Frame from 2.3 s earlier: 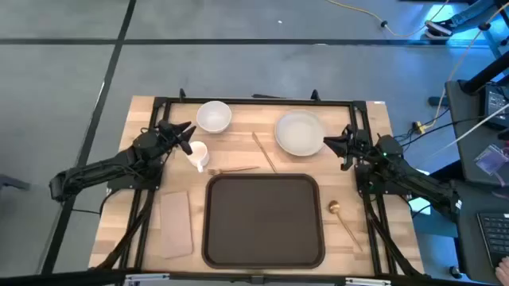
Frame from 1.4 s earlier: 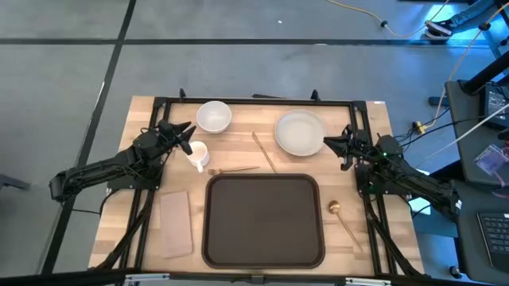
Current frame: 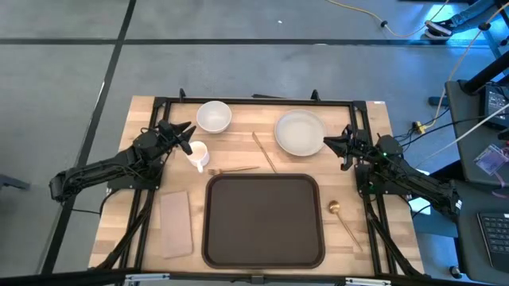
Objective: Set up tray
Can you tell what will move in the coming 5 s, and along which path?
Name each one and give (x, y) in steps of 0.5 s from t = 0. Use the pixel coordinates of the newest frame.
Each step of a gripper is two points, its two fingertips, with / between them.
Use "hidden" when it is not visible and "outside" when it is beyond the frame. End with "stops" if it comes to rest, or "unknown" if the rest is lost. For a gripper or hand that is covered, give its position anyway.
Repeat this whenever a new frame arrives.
white mug: (197, 155) (197, 155) (197, 155) (197, 155) (197, 155) (197, 155) (197, 155) (197, 155) (198, 154) (204, 152) (216, 160)
robot's left gripper: (192, 123)/(196, 127) (192, 123)/(196, 127) (192, 123)/(196, 127) (192, 123)/(196, 126) (192, 122)/(196, 125) (190, 124)/(195, 129) (190, 141)/(195, 143) (188, 146)/(194, 147) (189, 147)/(191, 148) (200, 138)/(201, 138) (225, 151)/(224, 152)
robot's right gripper: (324, 140)/(324, 138) (324, 140)/(324, 138) (324, 138)/(324, 136) (324, 138)/(324, 136) (325, 134)/(325, 133) (326, 131)/(327, 129) stops

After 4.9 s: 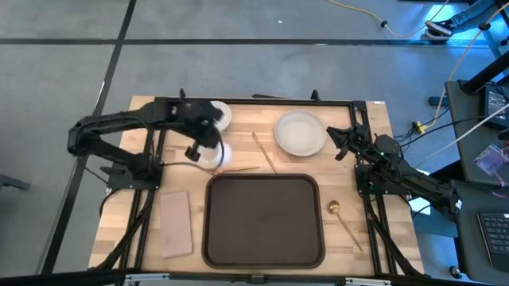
white mug: (214, 153) (220, 177) (223, 191) (225, 191) (226, 187) stops
robot's left gripper: (221, 143)/(221, 143) (231, 173)/(231, 173) (236, 187)/(235, 187) (237, 185)/(236, 185) (243, 180)/(237, 183) (237, 165)/(233, 170) (225, 104)/(226, 106) (213, 101)/(216, 106) (211, 115)/(214, 119) (212, 119)/(215, 123) (213, 119)/(215, 123)
robot's right gripper: (327, 128)/(328, 127) (326, 130)/(327, 129) (325, 130)/(326, 129) (325, 130)/(326, 129) (325, 131)/(326, 129) (326, 130)/(326, 129) (326, 130)/(326, 129) (335, 124)/(336, 119) (315, 122)/(324, 119) (318, 123)/(328, 123) (320, 127)/(329, 126)

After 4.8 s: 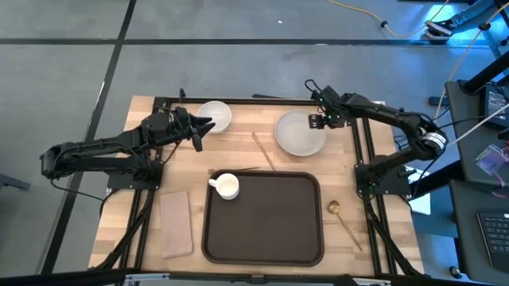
white plate: (301, 133) (301, 133) (297, 129) (294, 125) (285, 154) (278, 197) (279, 220) (282, 224) stops
robot's right gripper: (319, 125)/(329, 125) (315, 129)/(324, 128) (318, 130)/(321, 130) (317, 122)/(317, 122) (305, 135)/(305, 135) (296, 175)/(296, 175) (292, 198)/(292, 198) (295, 200)/(295, 200) (296, 199)/(296, 198) (299, 197)/(302, 192) (268, 159)/(271, 153)

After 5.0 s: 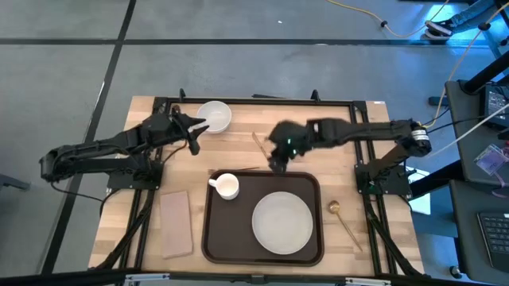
white bowl: (214, 117) (214, 117) (214, 117) (215, 114) (219, 112) (243, 122) (267, 144) (275, 170) (279, 198) (283, 220) (284, 221)
robot's left gripper: (206, 120)/(209, 126) (205, 120)/(208, 128) (216, 126)/(217, 133) (215, 127)/(215, 132) (216, 131)/(216, 131) (239, 140)/(239, 141) (260, 164)/(260, 164) (274, 200)/(274, 200) (269, 224)/(269, 224) (268, 234)/(268, 235) (271, 237)/(271, 237)
robot's right gripper: (268, 159)/(271, 153) (260, 129)/(263, 124) (267, 122)/(270, 116) (271, 122)/(274, 116) (273, 123)/(276, 117) (273, 119)/(277, 113) (289, 115)/(294, 110) (305, 122)/(310, 117) (306, 118)/(311, 113) stops

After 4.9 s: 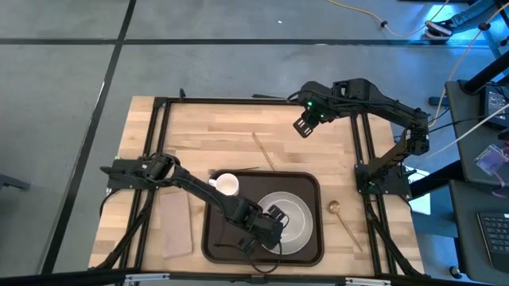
pink napkin: (176, 225) (176, 225) (176, 225) (176, 225) (176, 225) (176, 225) (176, 225) (176, 226) (175, 230) (180, 225) (190, 221)
robot's left gripper: (271, 237)/(271, 237) (272, 235)/(271, 236) (273, 230)/(269, 236) (268, 213)/(264, 220) (219, 162)/(222, 169) (180, 191)/(184, 199) (173, 207)/(180, 215) (170, 220)/(179, 225) (169, 223)/(173, 226) (178, 220)/(178, 220) (191, 225)/(191, 225)
robot's right gripper: (304, 117)/(310, 112) (305, 117)/(310, 112) (305, 117)/(310, 112) (305, 118)/(310, 112) (308, 119)/(313, 114) (307, 123)/(312, 118) (305, 130)/(309, 125) stops

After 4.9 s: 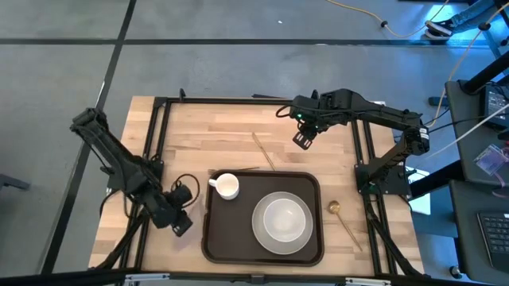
pink napkin: (186, 220) (206, 226) (211, 227) (217, 228) (221, 228) (223, 228) (225, 228) stops
robot's left gripper: (189, 224)/(189, 224) (205, 230)/(205, 230) (224, 243)/(224, 243) (228, 236)/(228, 237) (227, 226)/(227, 226) (221, 224)/(222, 225) (225, 221)/(228, 227) (230, 228)/(233, 236) (223, 218)/(226, 224) (225, 216)/(226, 221) (225, 247)/(225, 247)
robot's right gripper: (304, 130)/(309, 125) (304, 130)/(309, 125) (304, 130)/(309, 125) (304, 131)/(308, 125) (304, 131)/(308, 125) (304, 131)/(308, 125) (304, 131)/(308, 125) (298, 129)/(302, 123) (297, 131)/(301, 125) stops

